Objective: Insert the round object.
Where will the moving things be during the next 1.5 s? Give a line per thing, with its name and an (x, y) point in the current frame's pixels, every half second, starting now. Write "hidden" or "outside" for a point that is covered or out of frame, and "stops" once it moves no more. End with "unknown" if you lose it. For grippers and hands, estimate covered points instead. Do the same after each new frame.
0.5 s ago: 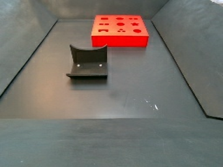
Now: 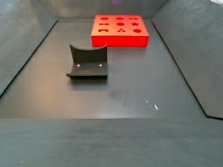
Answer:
purple round peg: (117, 2) (117, 7) (122, 11) (121, 12)

